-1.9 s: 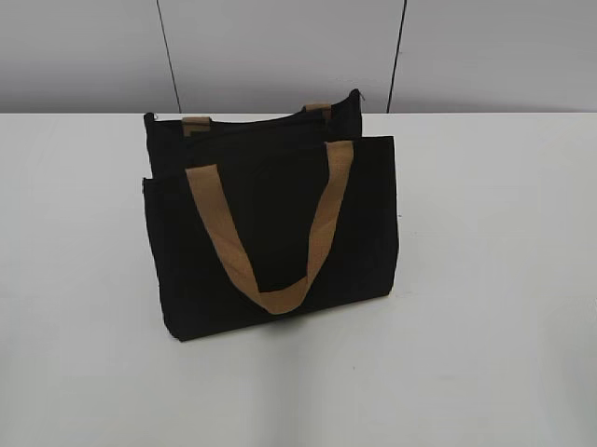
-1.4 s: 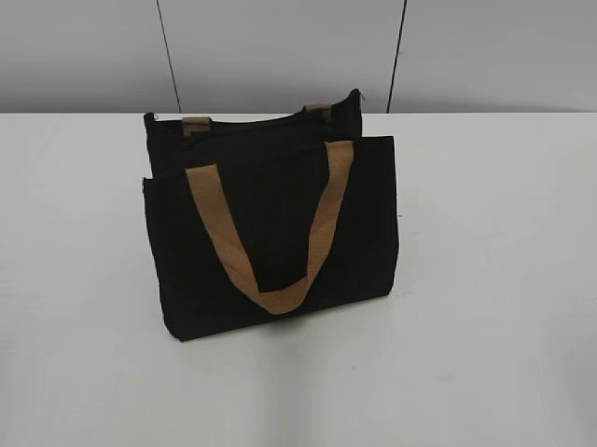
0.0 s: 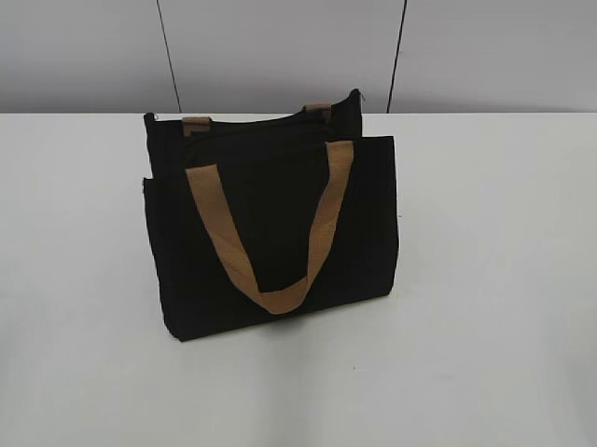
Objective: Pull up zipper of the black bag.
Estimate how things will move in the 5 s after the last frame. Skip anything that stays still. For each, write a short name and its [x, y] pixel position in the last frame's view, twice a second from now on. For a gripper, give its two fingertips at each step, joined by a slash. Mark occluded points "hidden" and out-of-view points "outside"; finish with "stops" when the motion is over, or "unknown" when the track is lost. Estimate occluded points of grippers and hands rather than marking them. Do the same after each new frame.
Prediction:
robot's left gripper: outside outside outside [72, 195]/[110, 217] [152, 222]/[177, 252] [159, 234]/[181, 262] [168, 222]/[187, 248] [178, 232]/[183, 240] [174, 222]/[174, 222] [122, 164]/[122, 164] [105, 160]/[105, 160]

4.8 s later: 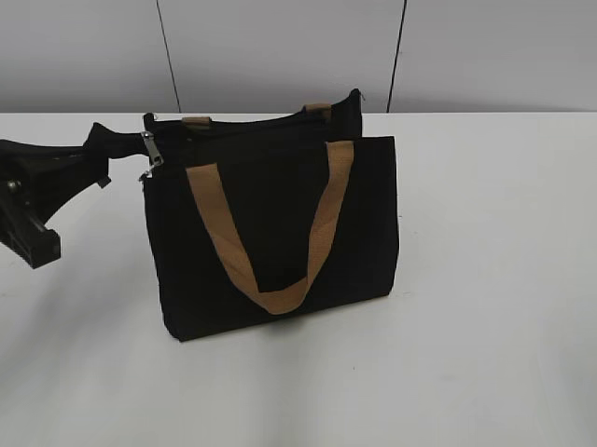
robot's left gripper: [105, 160]/[105, 160] [102, 135]/[102, 135] [90, 111]/[90, 111] [85, 104]/[85, 104] stops
robot's right gripper: outside outside outside outside outside outside [345, 155]/[381, 125] [158, 173]/[195, 143] [136, 171]/[173, 139] [144, 170]/[170, 148] [147, 153]/[165, 141]

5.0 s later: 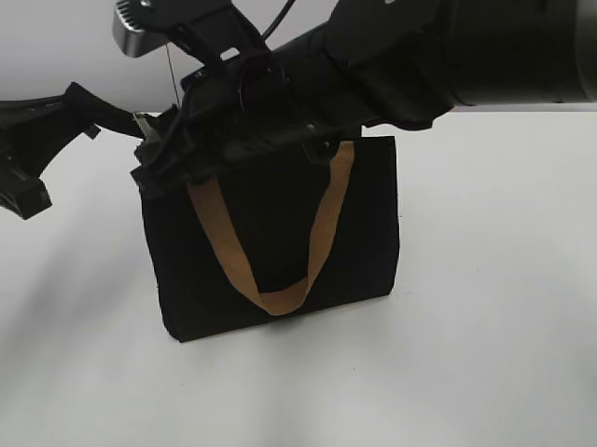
robot's left gripper: [85, 108]/[85, 108] [85, 108]/[85, 108] [85, 108]/[85, 108] [85, 107]/[85, 107] [84, 98]/[84, 98] [77, 86]/[77, 86] [76, 87]/[76, 87] [73, 93]/[73, 93] [50, 105]/[91, 121] outside/[42, 193] outside/[8, 214]
robot's right gripper: [147, 153]/[165, 141] [152, 153]/[162, 146] [158, 152]/[158, 152] [187, 122]/[187, 122] [251, 139]/[251, 139] [340, 111]/[340, 111] [368, 111]/[368, 111] [349, 104]/[375, 98] [345, 105]/[379, 98] stops

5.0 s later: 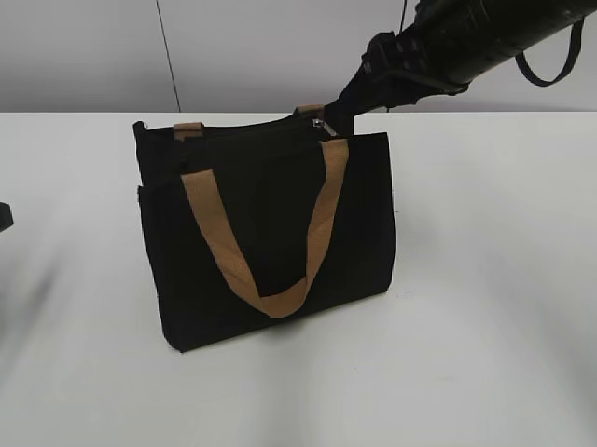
robot's left gripper: outside/[8, 214] outside/[34, 226] [2, 175]/[55, 173] outside outside outside stops
robot's right gripper: [348, 106]/[382, 98] [432, 128]/[468, 124] [533, 172]/[575, 173] outside outside outside stops

